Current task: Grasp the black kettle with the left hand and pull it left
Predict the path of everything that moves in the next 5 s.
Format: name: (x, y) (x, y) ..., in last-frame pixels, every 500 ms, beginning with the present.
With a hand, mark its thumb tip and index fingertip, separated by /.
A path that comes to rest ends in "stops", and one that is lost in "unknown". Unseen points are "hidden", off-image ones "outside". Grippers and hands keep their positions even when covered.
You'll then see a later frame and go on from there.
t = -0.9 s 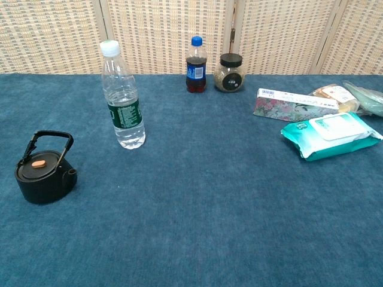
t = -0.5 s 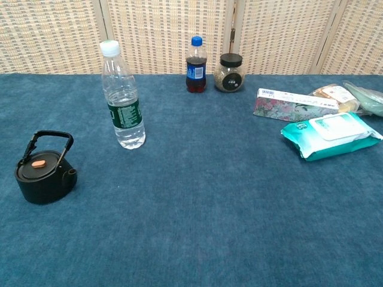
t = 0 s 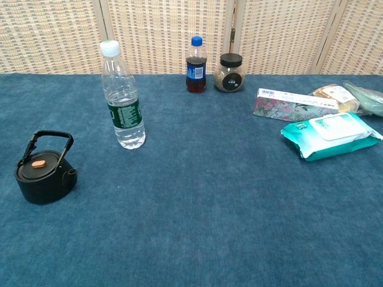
black kettle: (46, 173) (46, 173) (46, 173) (46, 173) (46, 173) (45, 174) (43, 177) (40, 179) stops
left robot hand: outside outside (29, 118)/(34, 120) (48, 126)/(43, 136) (58, 126)/(46, 141) (46, 129)/(37, 140) (24, 138)/(23, 141) (16, 144)/(20, 143) (22, 160)/(32, 158) (16, 168)/(26, 168) (17, 171)/(22, 174)

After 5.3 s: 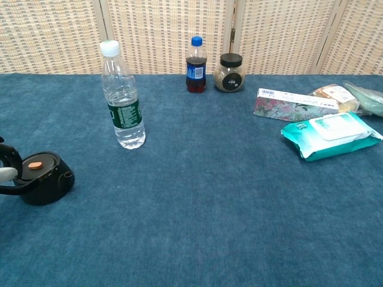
black kettle: (40, 179) (40, 179) (40, 179) (40, 179) (41, 179) (40, 181) (40, 183) (41, 183) (34, 180) (20, 166) (7, 147)
left robot hand: (17, 172)/(19, 178) (21, 179)/(23, 181) (24, 189)/(25, 184) (28, 195)/(27, 185) (32, 199)/(29, 184) (35, 205)/(31, 183) (42, 201)/(33, 183) (49, 172)/(33, 168) (48, 142)/(25, 146) (34, 114)/(11, 120) (14, 94)/(0, 100)

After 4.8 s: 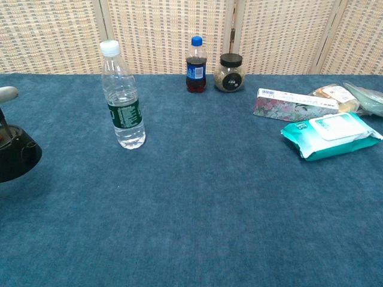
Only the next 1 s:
black kettle: (9, 149) (4, 143) (0, 138)
left robot hand: (17, 92)/(0, 99) (10, 96)/(0, 102) (3, 105)/(0, 108)

